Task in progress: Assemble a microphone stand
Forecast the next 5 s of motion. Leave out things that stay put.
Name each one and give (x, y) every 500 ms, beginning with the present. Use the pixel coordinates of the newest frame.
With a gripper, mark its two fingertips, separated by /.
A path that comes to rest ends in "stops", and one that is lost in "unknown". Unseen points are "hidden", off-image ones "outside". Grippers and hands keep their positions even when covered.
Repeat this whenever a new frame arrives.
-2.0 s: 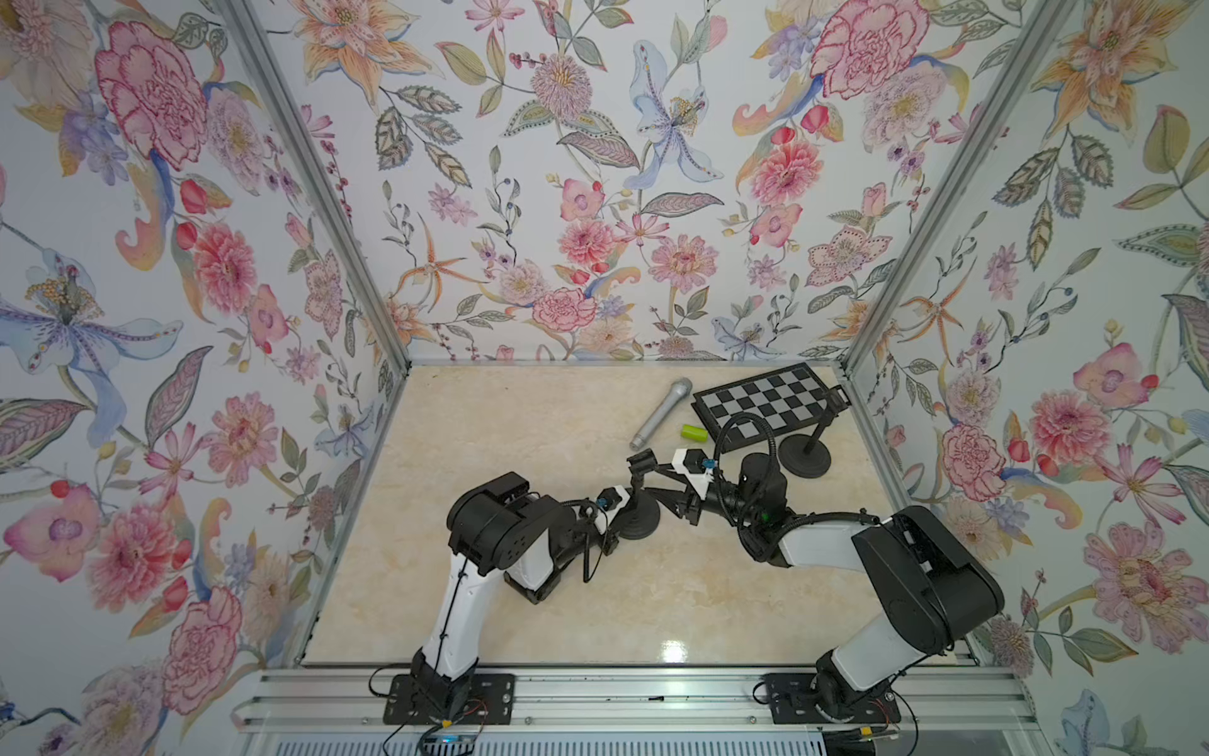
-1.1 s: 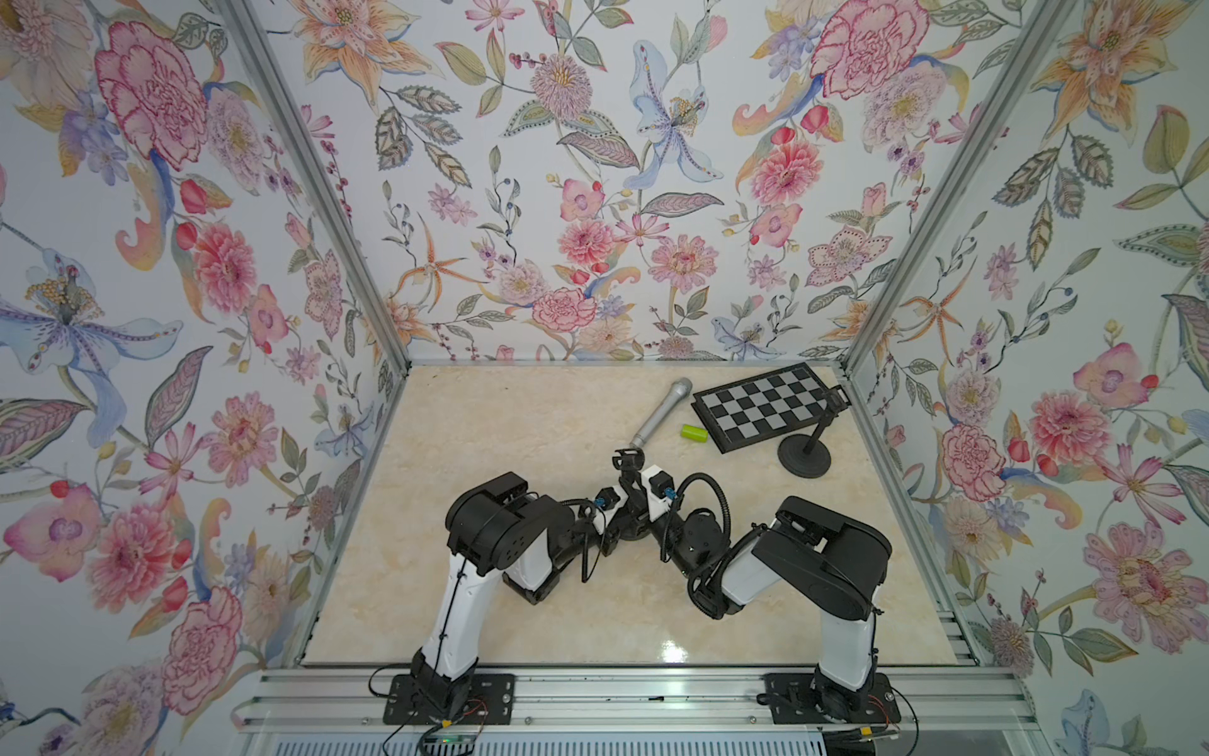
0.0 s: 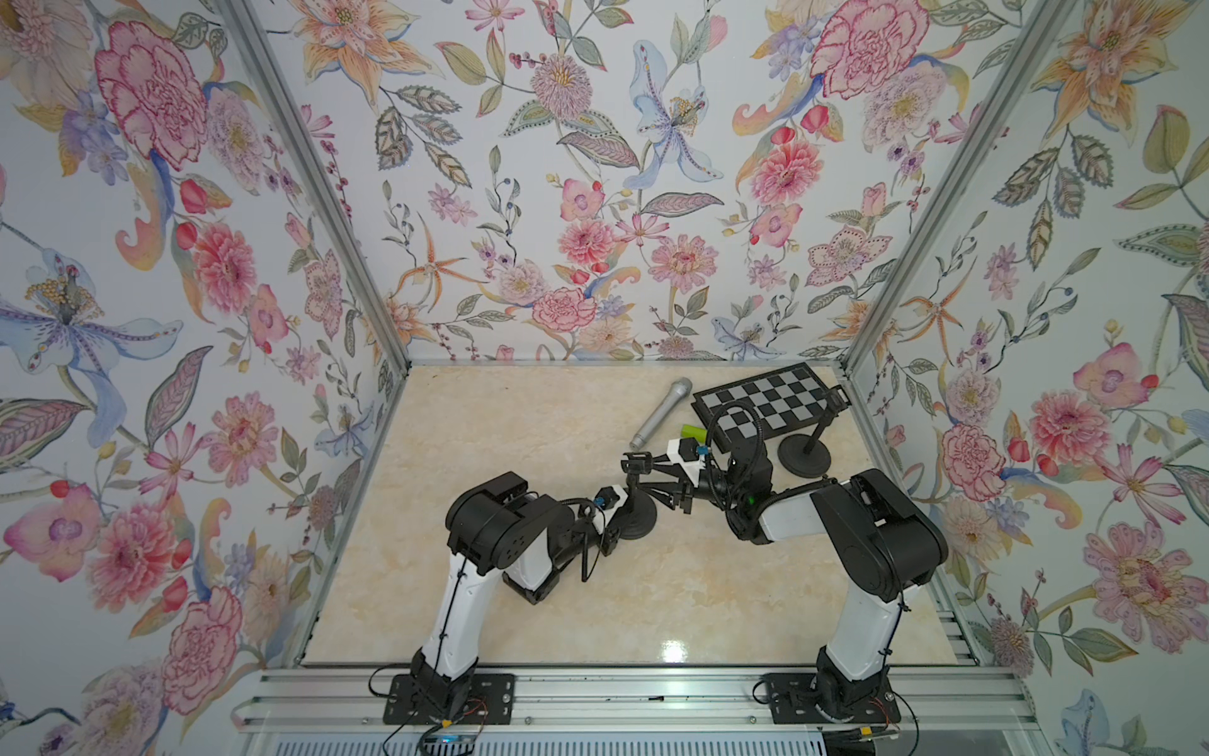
robot's right gripper: (638, 485)/(642, 463) (635, 485)/(640, 463) (630, 487)/(633, 466) (616, 475)/(619, 466) (617, 474)/(626, 468) (632, 492)/(640, 466) (633, 479)/(634, 471) (630, 480)/(639, 475) (639, 502)/(646, 482) (635, 479)/(639, 472) (620, 509)/(624, 506)

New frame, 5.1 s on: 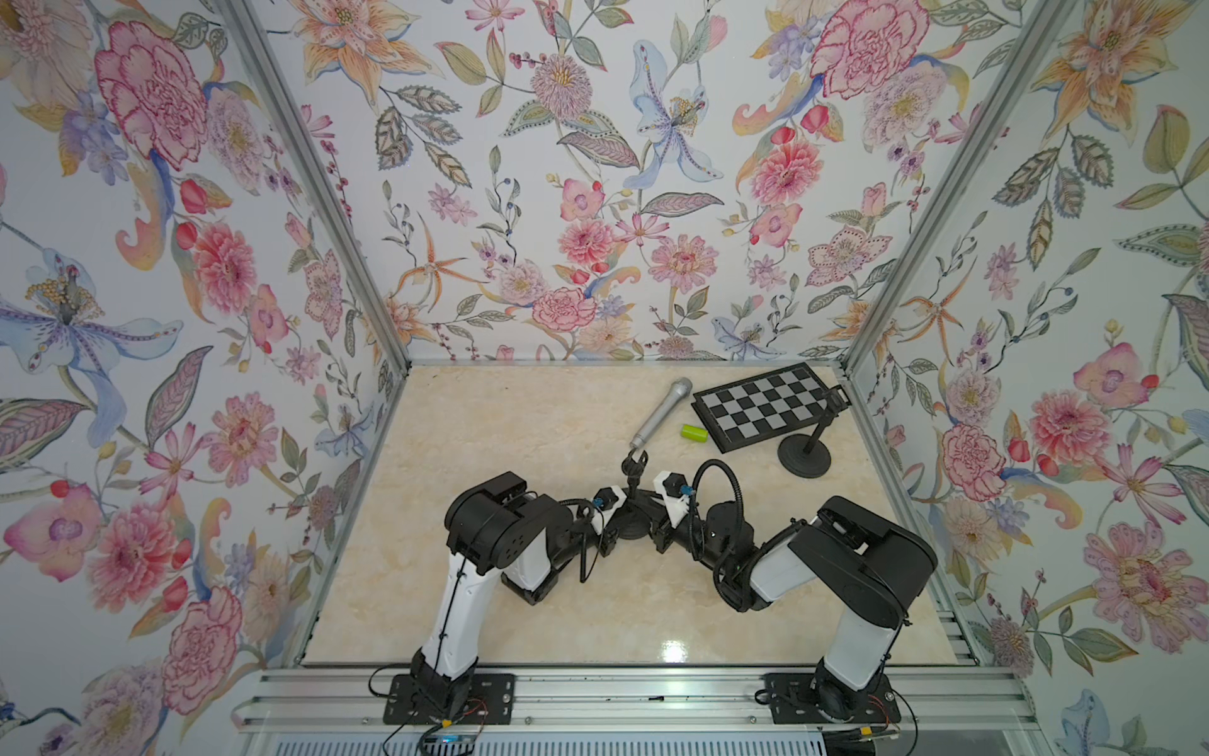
robot's right gripper: (629, 503)/(638, 493) (642, 478)/(650, 460) (640, 479)/(648, 460) (637, 485)/(645, 461) (633, 478)/(637, 453) (630, 477)/(631, 466) (630, 476)/(637, 469) (622, 498)/(638, 480) (632, 490)/(638, 461) (626, 490)/(629, 465) (620, 481)/(626, 472)

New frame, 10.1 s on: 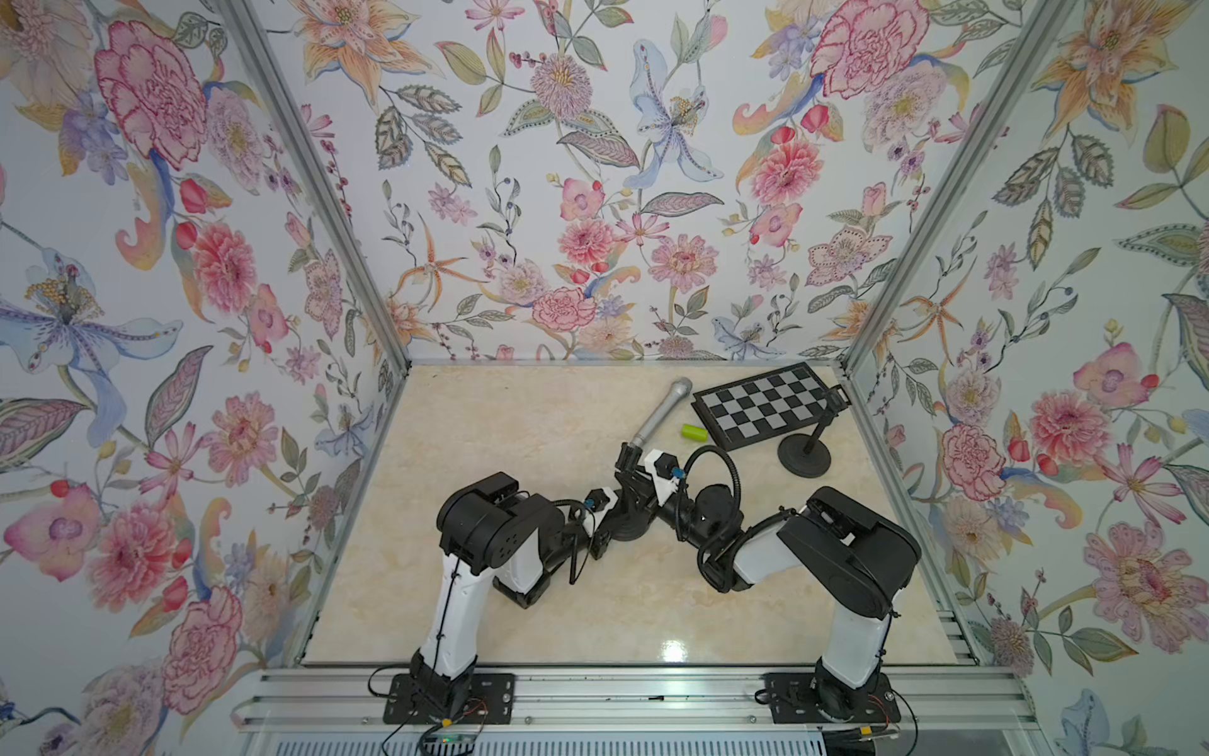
robot's right gripper: (616, 474)/(624, 467) (617, 490)/(639, 475) (619, 482)/(622, 462) (618, 476)/(620, 467) (618, 471)/(629, 467) (620, 491)/(628, 471) (614, 472)/(618, 465) (612, 480)/(633, 472) (622, 505)/(636, 478) (620, 478)/(622, 462) (616, 473)/(623, 465)

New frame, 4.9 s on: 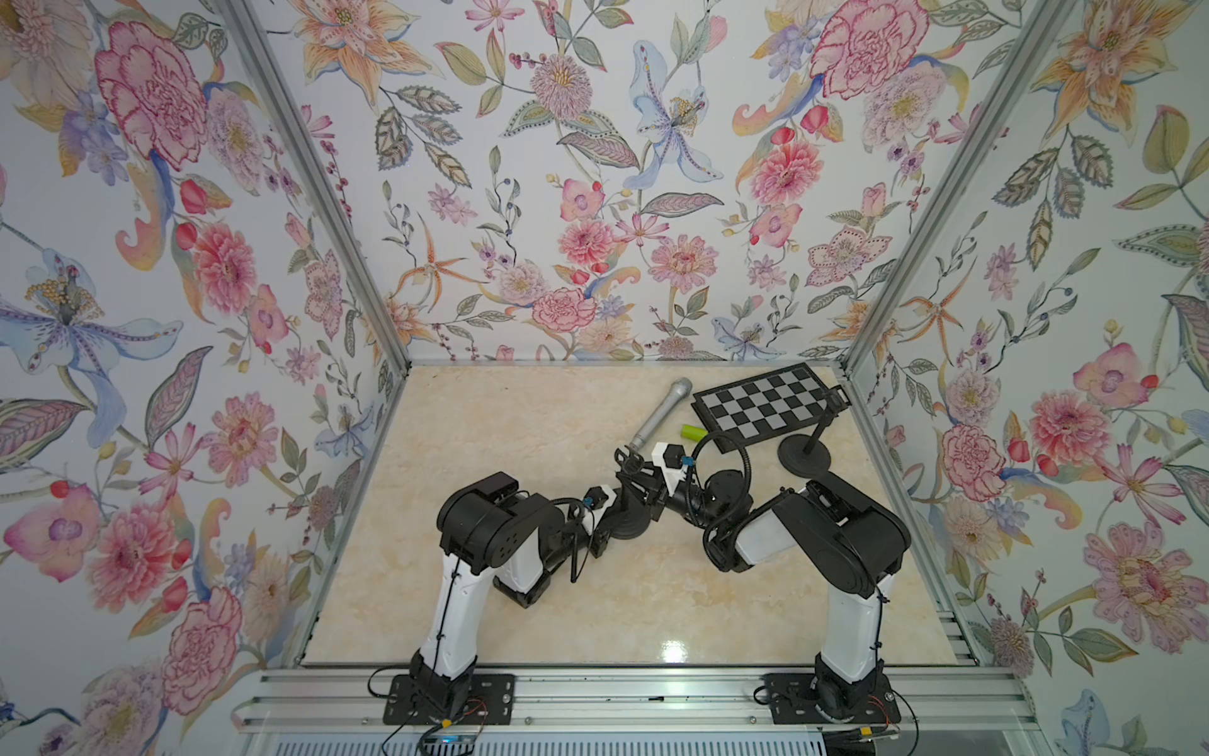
robot's right gripper: (617, 474)/(622, 465) (620, 472)/(632, 466) (635, 475)/(642, 453) (624, 480)/(624, 468) (623, 476)/(626, 467) (617, 479)/(630, 471) (628, 476)/(634, 455) (618, 479)/(617, 468) (615, 471)/(623, 464) (615, 491)/(637, 474) (616, 480)/(620, 466)

